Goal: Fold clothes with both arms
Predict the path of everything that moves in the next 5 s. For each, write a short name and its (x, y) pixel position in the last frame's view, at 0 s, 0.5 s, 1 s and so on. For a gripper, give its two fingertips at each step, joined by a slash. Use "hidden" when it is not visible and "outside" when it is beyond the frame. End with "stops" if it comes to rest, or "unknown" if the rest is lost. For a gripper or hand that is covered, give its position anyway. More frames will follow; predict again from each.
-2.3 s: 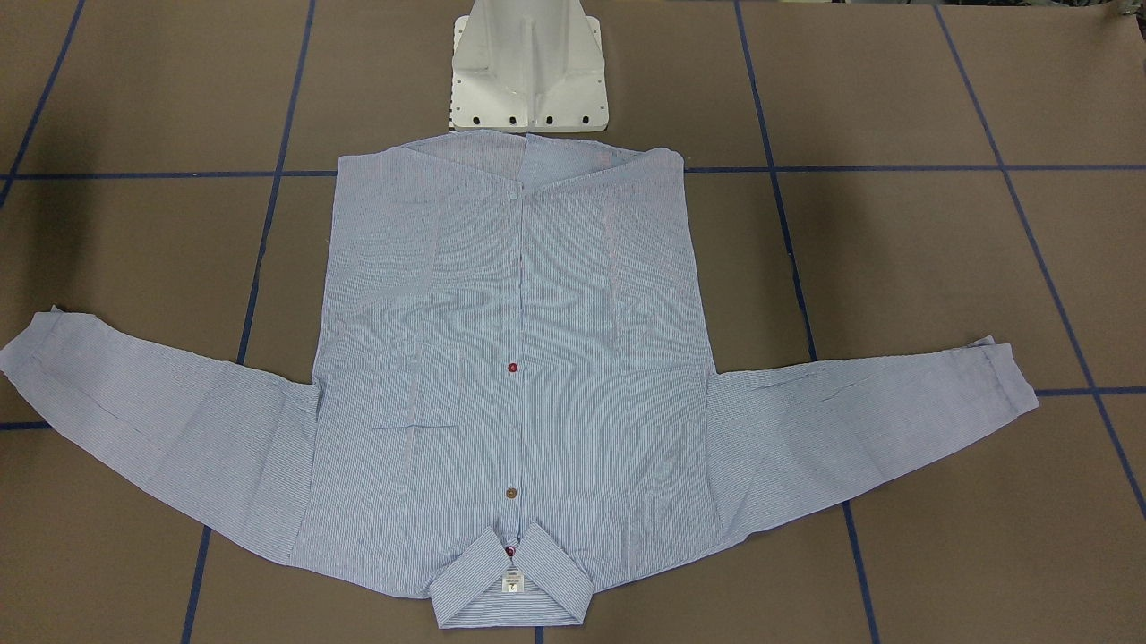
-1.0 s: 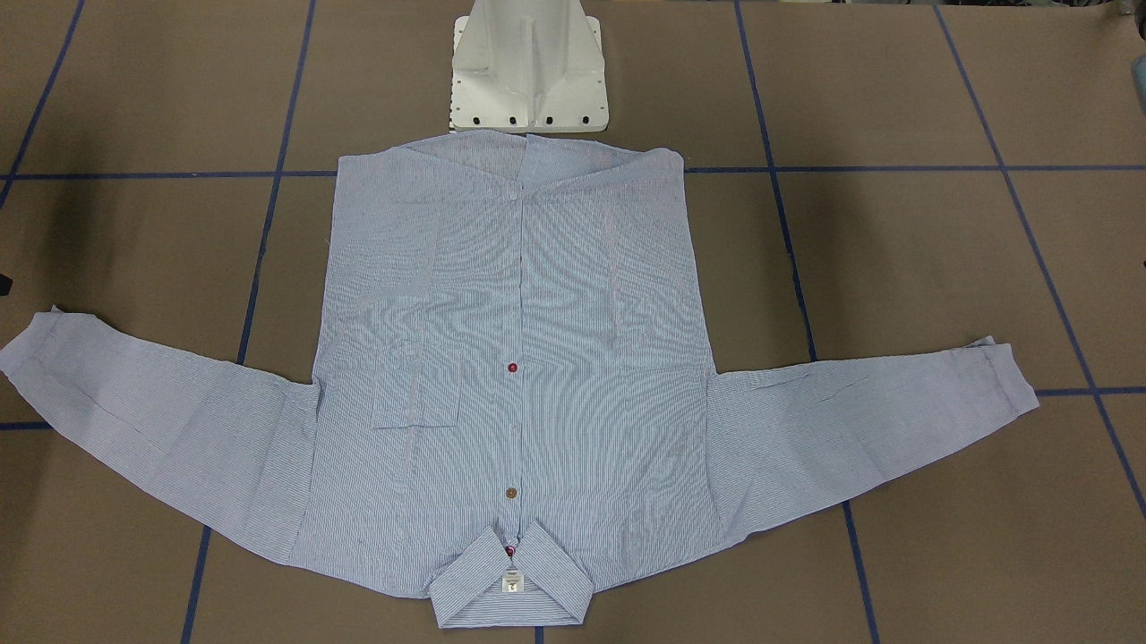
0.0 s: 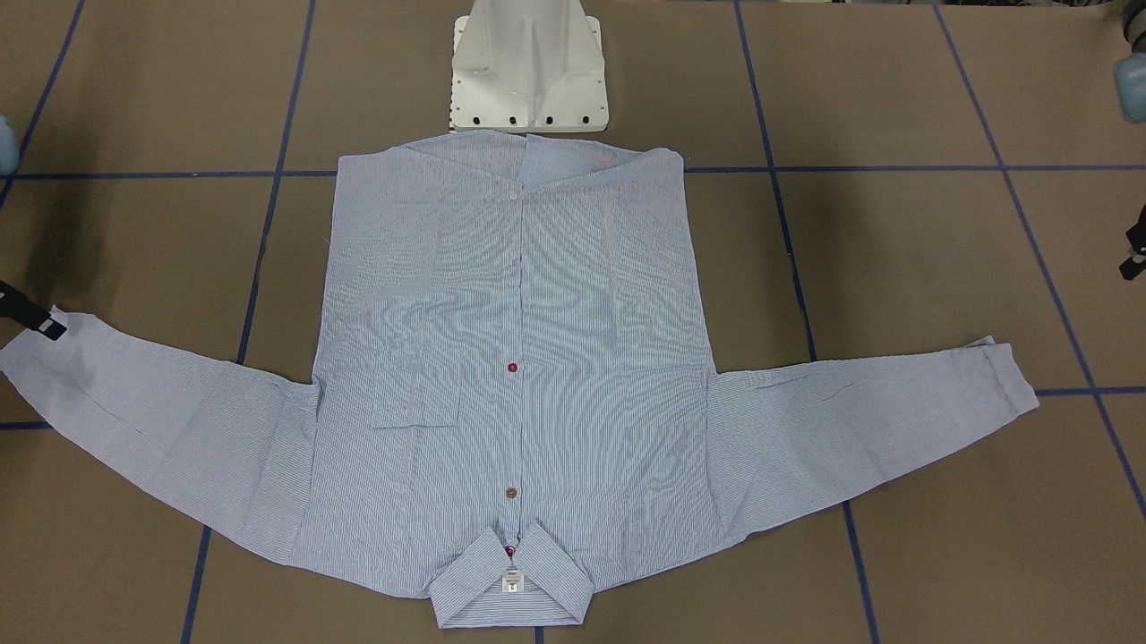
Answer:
light blue striped shirt: (514, 385) (514, 385) (514, 385) (514, 385) (515, 385) (516, 385) (525, 385) (544, 385) (560, 384) (567, 383) (570, 383)
robot's left gripper: outside/(1126, 276) outside/(1124, 277) outside/(1117, 278) outside/(1113, 279) outside/(1113, 279) outside/(1113, 278) outside/(1112, 278) outside/(1112, 278) outside/(1104, 273) stops
robot's right gripper: (59, 334)/(25, 316) (64, 337)/(34, 317) (62, 331)/(32, 311) (59, 326)/(33, 308) (54, 320)/(48, 316) (67, 308)/(67, 308) (140, 340)/(140, 340) (299, 366)/(298, 366) (443, 379)/(442, 379) (551, 392)/(550, 392) (596, 388)/(595, 388)

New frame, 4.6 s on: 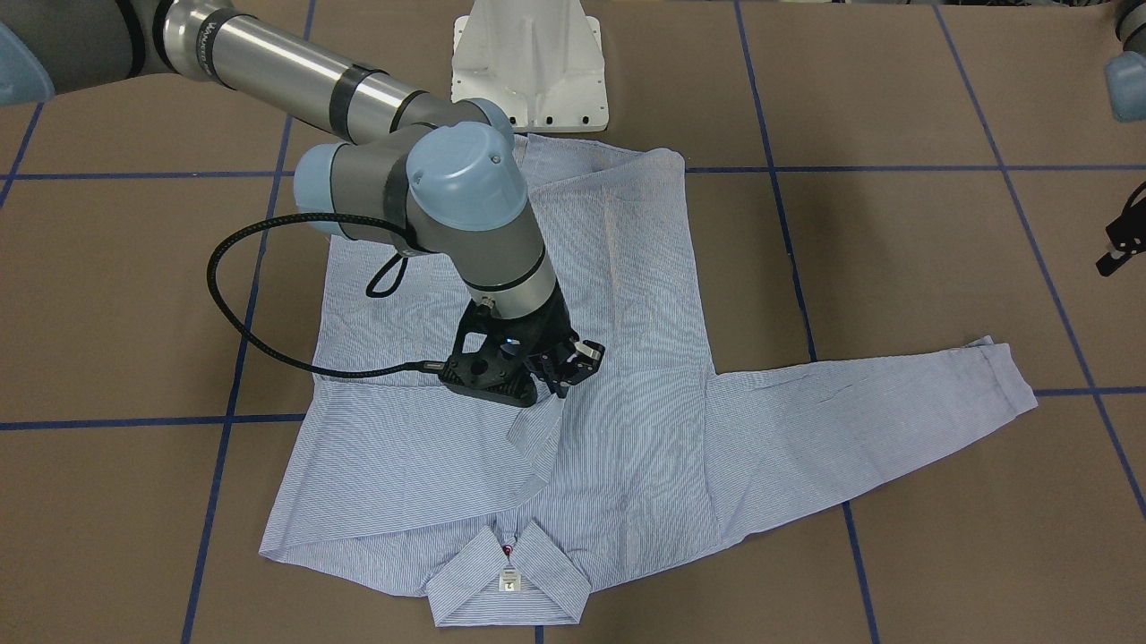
robot's left gripper: outside/(1103, 272) outside/(1103, 272) outside/(1099, 275) (1133, 326)/(1065, 309) (1132, 380)/(1070, 369) (1091, 369)/(1042, 368) (1048, 362)/(1008, 362) (1033, 361)/(998, 360) (1025, 360)/(992, 359) (1012, 359)/(985, 358) (996, 359)/(995, 359)
robot's right gripper: (560, 392)/(559, 392) (600, 387)/(599, 387) (627, 379)/(605, 376) (665, 369)/(599, 354) (563, 378)/(501, 359) (490, 373)/(432, 354) (464, 369)/(407, 349) stops

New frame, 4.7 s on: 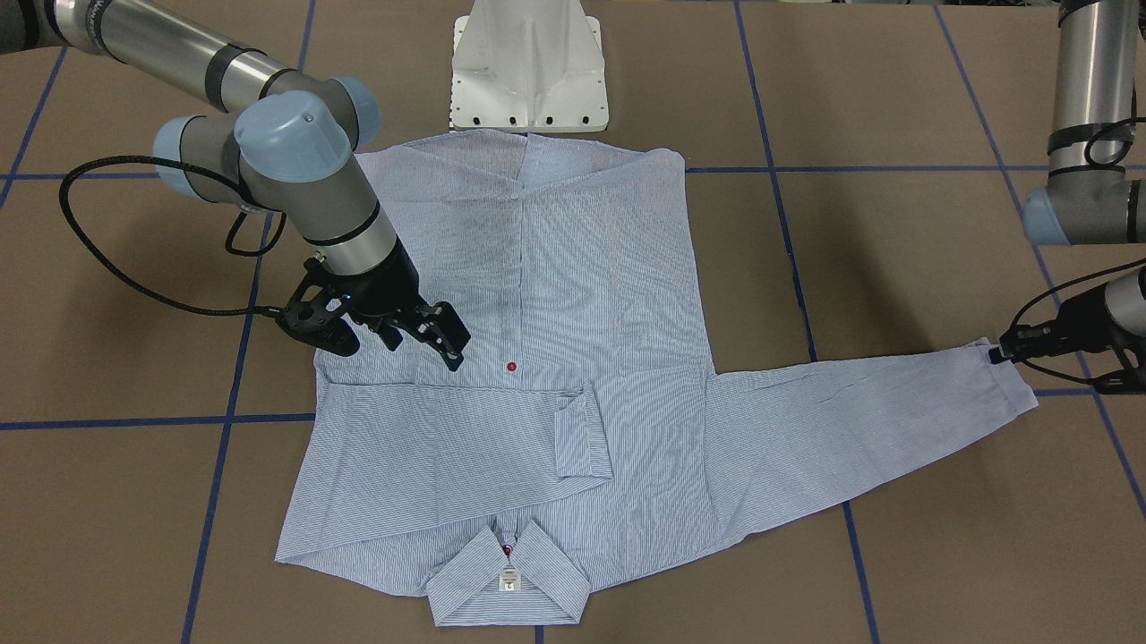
light blue striped shirt: (571, 383) (569, 383) (563, 382) (544, 378) (526, 374) (513, 372) stops
robot's left gripper: (1003, 359)/(991, 359) (988, 363)/(987, 362) (938, 392)/(938, 393) (794, 371)/(793, 372) (615, 338)/(615, 338) (498, 343)/(498, 344) (447, 327)/(446, 327) (430, 311)/(426, 313) (431, 292)/(398, 304) (471, 265)/(428, 275) (579, 246)/(542, 248)
robot's right gripper: (456, 366)/(400, 348) (455, 367)/(399, 348) (406, 370)/(348, 355) (338, 382)/(277, 368) (252, 372)/(192, 358) (219, 361)/(159, 348) (217, 361)/(157, 347) (216, 359)/(156, 345) (216, 345)/(157, 332) (296, 299)/(242, 286) (392, 228)/(346, 214)

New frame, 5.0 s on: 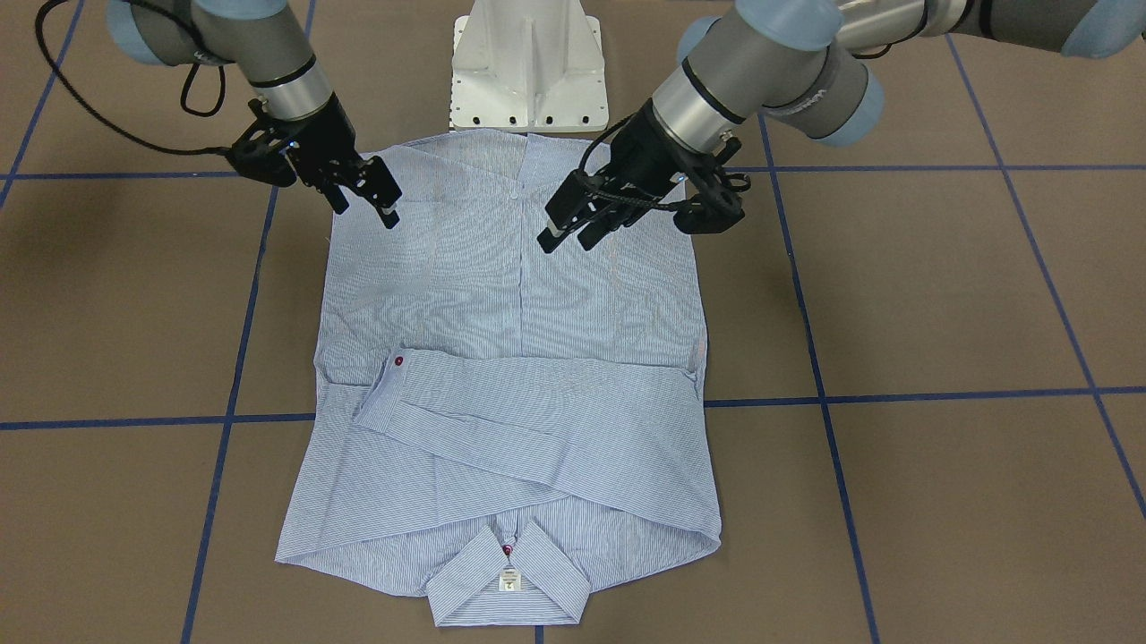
robot's left gripper: (581, 246)/(543, 247) (605, 224)/(569, 220) (611, 208)/(574, 201) (612, 201)/(575, 193) (610, 199)/(573, 191) (616, 205)/(580, 199) (619, 209)/(583, 203) (619, 209)/(584, 203) (619, 209)/(584, 203) (620, 209)/(584, 203) (650, 207)/(618, 206)
robot's right gripper: (393, 226)/(347, 213) (403, 173)/(366, 159) (371, 162)/(338, 148) (354, 165)/(324, 154) (358, 160)/(330, 150) (356, 158)/(335, 151) (352, 158)/(342, 154) (355, 158)/(337, 152) (355, 158)/(340, 153) (348, 155)/(348, 155) (353, 148)/(353, 148)

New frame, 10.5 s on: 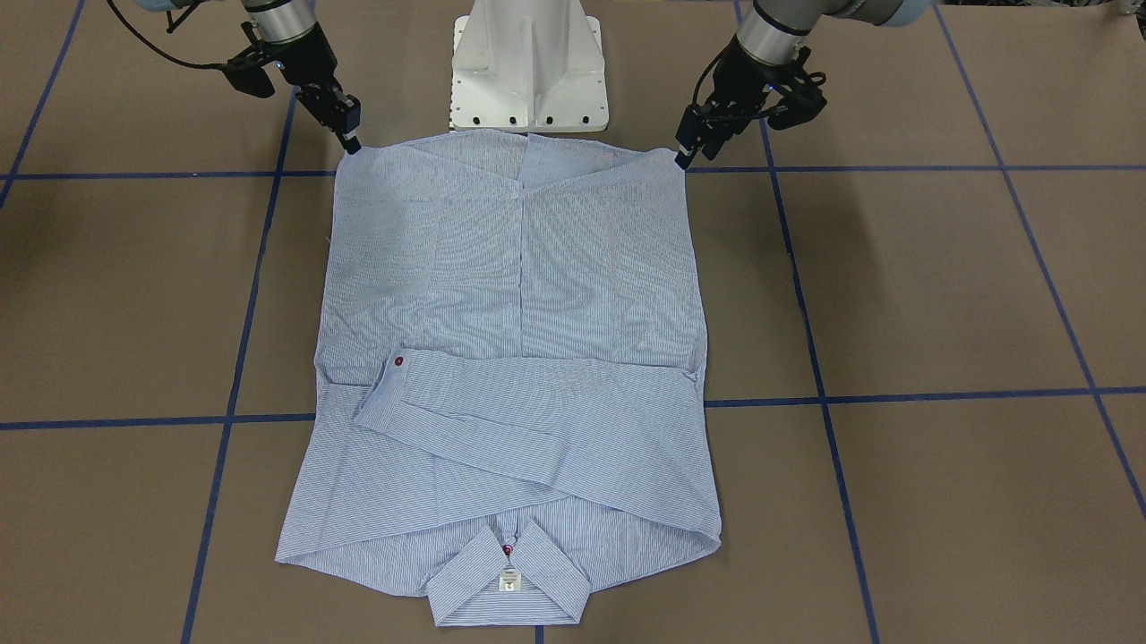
light blue striped shirt: (508, 372) (508, 372) (508, 372) (508, 372) (508, 372) (508, 372) (508, 372) (508, 369) (508, 365) (508, 394) (507, 424)
robot's left gripper: (705, 160)/(680, 167) (690, 156)/(668, 165) (683, 149)/(663, 158) (680, 150)/(660, 159) (679, 154)/(662, 161) (679, 155)/(665, 162) (674, 162)/(673, 162) (668, 149)/(668, 149) (673, 164)/(673, 164) (678, 255)/(677, 255) (719, 345)/(718, 346)
robot's right gripper: (355, 154)/(355, 153) (356, 153)/(355, 153) (356, 152)/(356, 152) (356, 152)/(356, 152) (355, 153)/(355, 152) (355, 153)/(354, 153) (355, 153)/(354, 153) (353, 155)/(353, 155) (334, 168)/(333, 168) (333, 224)/(332, 223) (303, 319)/(302, 318)

